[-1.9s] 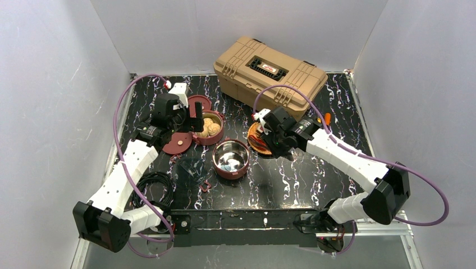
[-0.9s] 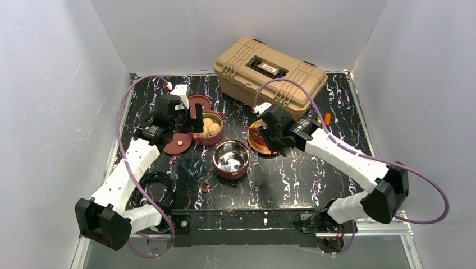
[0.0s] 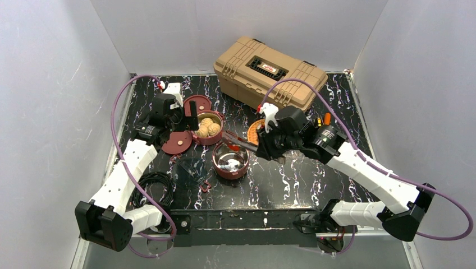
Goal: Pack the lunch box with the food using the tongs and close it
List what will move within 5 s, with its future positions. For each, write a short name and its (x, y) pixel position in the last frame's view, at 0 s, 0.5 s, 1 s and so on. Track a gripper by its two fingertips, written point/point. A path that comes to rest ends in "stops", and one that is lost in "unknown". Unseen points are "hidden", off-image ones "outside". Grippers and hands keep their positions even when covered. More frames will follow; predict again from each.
metal tongs: (252, 147) (251, 155) (251, 159) (251, 158) (255, 142) (277, 139) (282, 143) (281, 144) stops
red sausage: (234, 145) (236, 152) (238, 157) stops
robot's right gripper: (256, 153)/(261, 150) (254, 163)/(259, 159) (256, 164)/(261, 159) (254, 164)/(261, 158) (254, 147)/(261, 143) (281, 142)/(290, 141) (285, 152)/(294, 153) (281, 151)/(291, 154) (282, 151)/(292, 154) (280, 153)/(290, 156) (279, 153)/(287, 156)

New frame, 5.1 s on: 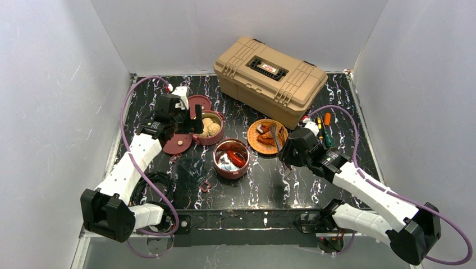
metal tongs: (280, 147) (283, 146) (281, 142) (267, 138) (256, 153) (248, 164) (248, 161) (247, 160) (252, 149) (274, 139) (280, 142)
orange fried drumstick: (270, 135) (270, 134) (265, 129) (246, 125) (234, 144) (227, 158) stops
robot's left gripper: (182, 126)/(203, 125) (182, 126)/(203, 125) (182, 126)/(203, 125) (183, 126)/(204, 125) (182, 126)/(203, 125) (182, 126)/(203, 125) (182, 126)/(203, 125) (182, 126)/(203, 125) (174, 121)/(196, 119) stops
robot's right gripper: (279, 153)/(287, 156) (283, 152)/(289, 154) (286, 146)/(293, 148) (272, 144)/(278, 144) (259, 156)/(264, 154) (251, 171)/(257, 168) (250, 167)/(256, 164) (247, 167)/(257, 162) (252, 158)/(262, 154) (273, 144)/(286, 145) (280, 146)/(292, 149)

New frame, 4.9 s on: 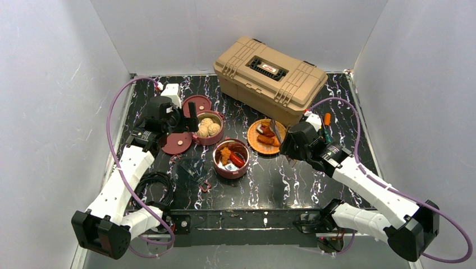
metal tongs: (281, 142) (276, 141) (277, 142) (277, 142) (270, 140) (257, 147) (256, 155) (257, 158) (256, 158) (256, 147) (272, 136)
reddish-brown chicken wing: (269, 131) (269, 131) (269, 130) (269, 129) (259, 124) (243, 134) (240, 143) (238, 148) (234, 151) stops
robot's right gripper: (281, 146)/(293, 150) (276, 147)/(285, 150) (276, 147)/(283, 149) (279, 144)/(286, 147) (273, 143)/(280, 143) (262, 154)/(268, 152) (258, 164)/(265, 160) (258, 162)/(265, 158) (257, 163)/(265, 157) (257, 159)/(265, 154) (272, 137)/(281, 135)

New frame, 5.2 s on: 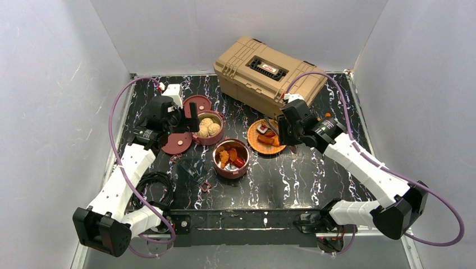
metal tongs: (279, 132) (275, 133) (277, 134) (279, 133) (279, 132) (279, 132) (277, 133) (274, 138) (262, 148) (265, 157) (265, 157)
golden chicken wing: (269, 124) (269, 124) (269, 124) (270, 123) (269, 121) (268, 119) (263, 120) (249, 124) (231, 140) (240, 152) (240, 151)
robot's right gripper: (279, 138)/(289, 137) (275, 139)/(286, 137) (277, 139)/(287, 135) (280, 135)/(287, 132) (282, 135)/(288, 132) (280, 135)/(284, 133) (282, 136)/(287, 134) (276, 142)/(280, 141) (266, 157)/(269, 155) (269, 161)/(273, 159) (269, 161)/(273, 159)

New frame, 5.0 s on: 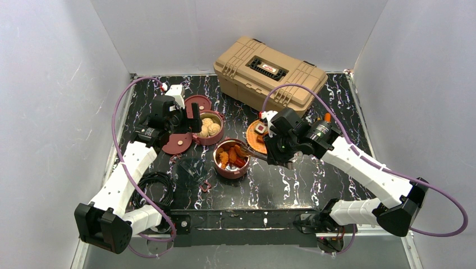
metal tongs: (265, 157) (267, 153) (274, 143) (278, 143) (279, 146) (276, 145) (272, 143) (271, 143) (271, 143) (274, 141) (260, 145)
brown meat strip: (265, 140) (265, 140) (265, 140) (264, 140) (263, 140) (261, 139) (259, 139) (258, 138) (257, 137) (260, 132) (237, 135)
robot's right gripper: (269, 161)/(273, 159) (268, 160)/(274, 157) (272, 146)/(278, 144) (282, 150)/(291, 146) (282, 151)/(291, 146) (277, 151)/(285, 147) (275, 151)/(283, 146) (271, 149)/(279, 144) (272, 148)/(277, 145) (276, 146)/(282, 143) (259, 150)/(264, 146)

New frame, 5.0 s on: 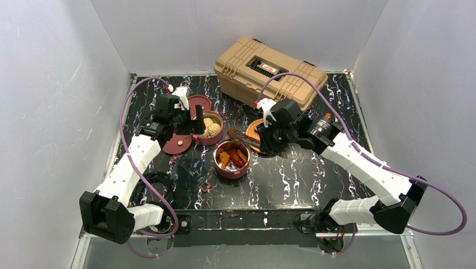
metal tongs: (260, 145) (252, 156) (248, 160) (248, 160) (248, 160) (248, 156) (265, 150) (281, 144) (283, 148) stops
brown meat strip: (237, 135) (231, 148) (228, 154) (227, 157) (227, 158) (228, 162) stops
robot's right gripper: (261, 149)/(266, 145) (254, 160)/(259, 156) (249, 165)/(255, 162) (249, 165)/(255, 162) (248, 165)/(254, 162) (248, 163)/(255, 160) (265, 147)/(273, 144) (282, 151)/(291, 150) (284, 155)/(293, 154) stops

